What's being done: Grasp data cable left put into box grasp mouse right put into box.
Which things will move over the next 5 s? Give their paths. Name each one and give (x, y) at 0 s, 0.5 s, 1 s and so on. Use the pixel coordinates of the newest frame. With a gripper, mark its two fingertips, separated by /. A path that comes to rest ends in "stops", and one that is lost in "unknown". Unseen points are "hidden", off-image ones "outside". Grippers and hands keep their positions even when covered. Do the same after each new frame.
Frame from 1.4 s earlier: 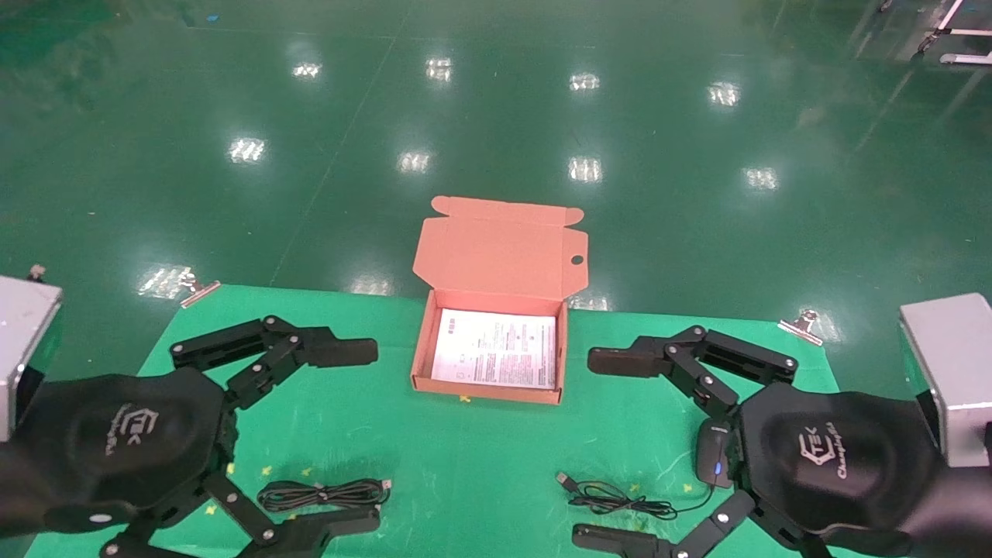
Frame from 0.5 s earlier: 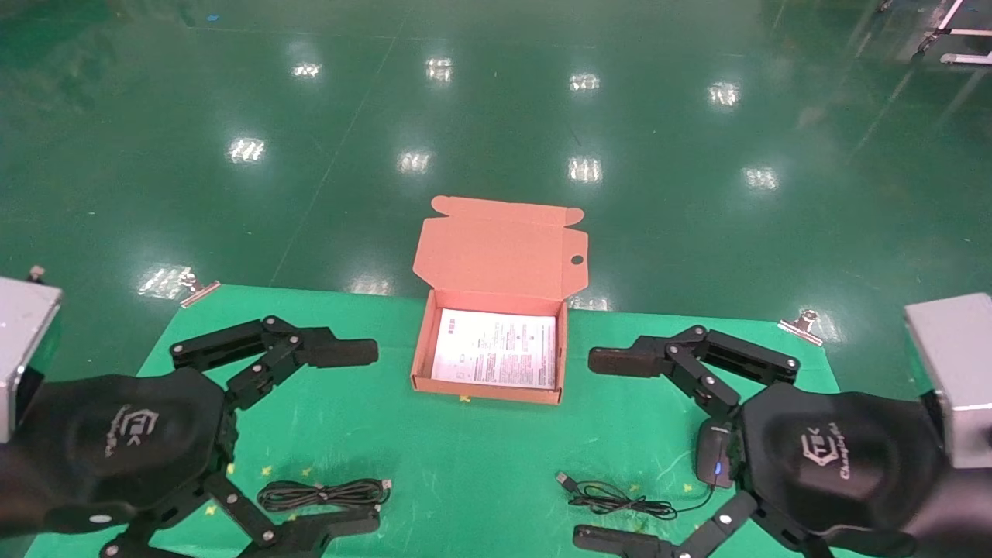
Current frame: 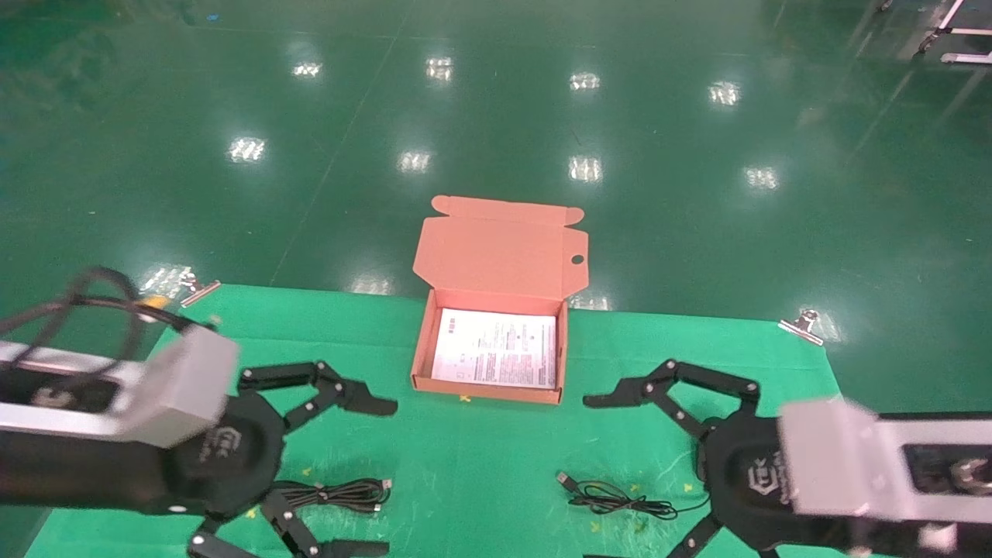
bundled black data cable: (324, 494) (324, 494) (324, 494) (324, 494) (324, 494) (324, 494) (324, 494) (325, 493) (324, 488) (315, 447) (312, 308)
black wired mouse: (716, 453) (716, 453) (716, 453) (716, 453) (716, 453) (716, 453) (716, 453) (716, 453) (716, 452) (706, 432) (653, 339)
robot's left gripper: (378, 547)/(392, 435) outside/(371, 468) (297, 551)/(332, 476) (304, 537)/(327, 469) (316, 536)/(328, 473) (320, 530)/(326, 470) (320, 528)/(325, 470) (324, 521)/(328, 478) (328, 510)/(330, 491) (317, 456)/(319, 448) (313, 300)/(315, 291)
robot's right gripper: (604, 544)/(596, 429) (637, 553)/(601, 465) (668, 541)/(625, 473) (685, 527)/(652, 463) (656, 535)/(639, 469) (643, 536)/(629, 473) (641, 533)/(628, 474) (637, 525)/(628, 482) (632, 512)/(629, 495) (641, 446)/(641, 441) (605, 221)/(606, 216)

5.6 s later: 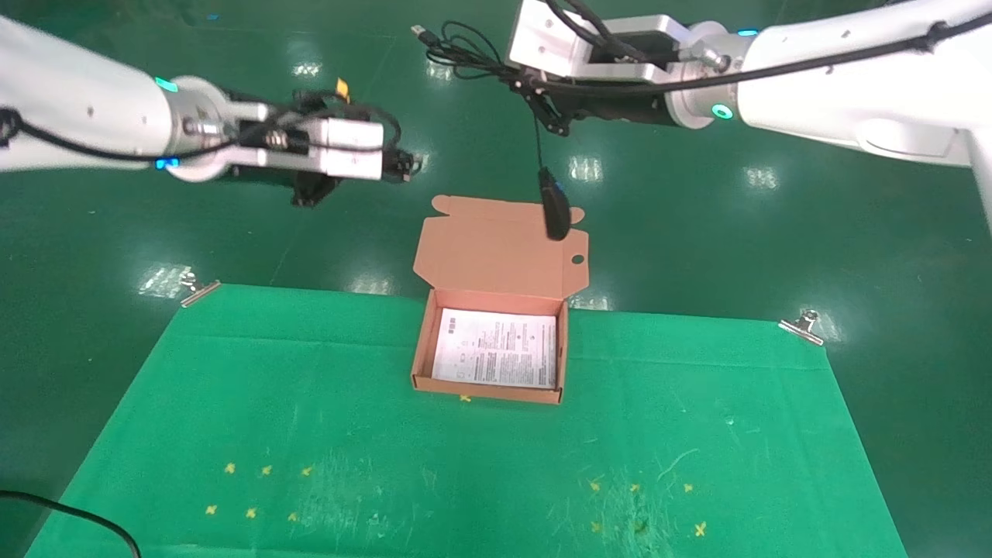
bundled black data cable: (350, 160) (335, 167) (310, 192) (280, 228) (268, 242) (268, 242) (282, 248) (351, 281) (433, 302) (484, 320) (499, 330)
black wired mouse: (553, 205) (544, 215) (527, 251) (504, 305) (467, 337) (464, 365) (472, 367) stops
robot's left gripper: (341, 184)/(342, 176) (338, 166)/(339, 158) (307, 208)/(308, 199) (265, 248)/(266, 240) (257, 254)/(258, 246) (257, 254)/(258, 246) (271, 260)/(272, 252) (351, 296)/(353, 289) (438, 307)/(440, 300) (479, 324)/(481, 318) (492, 333)/(494, 327)
robot's right gripper: (513, 94)/(514, 88) (493, 91)/(494, 85) (490, 150)/(491, 145) (470, 209)/(471, 204) (445, 265)/(446, 261) (476, 319)/(477, 314) (492, 334)/(493, 329) (536, 318)/(541, 300) (623, 310)/(636, 269) (676, 322)/(696, 266) (695, 320)/(718, 261)

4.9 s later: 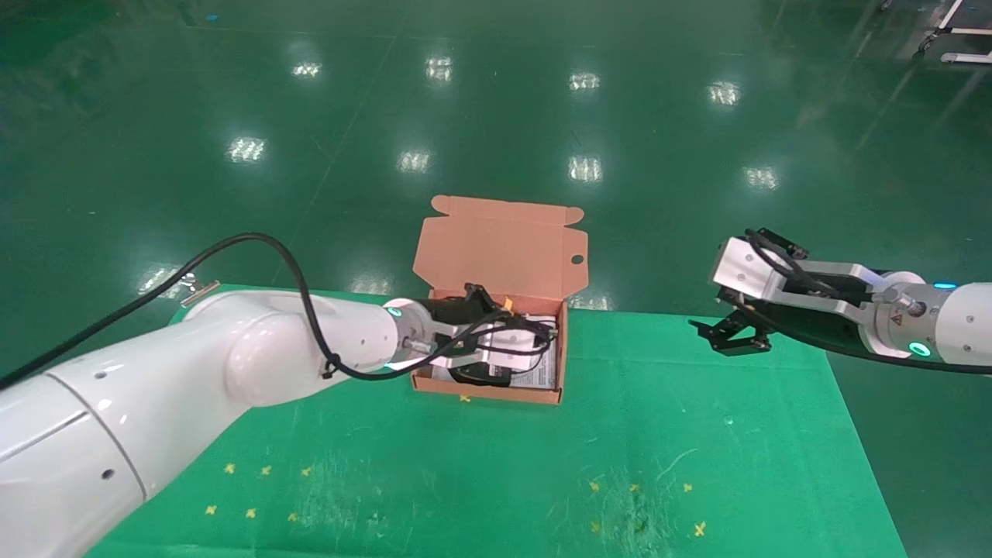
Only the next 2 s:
robot's left gripper: (491, 333)/(493, 326) (492, 334)/(494, 324) (485, 289)/(490, 265) (472, 282)/(473, 237) (474, 361)/(460, 303)
robot's right gripper: (693, 321)/(717, 262) (694, 319)/(718, 259) (706, 272)/(733, 209) (707, 254)/(734, 189) (648, 330)/(675, 268)

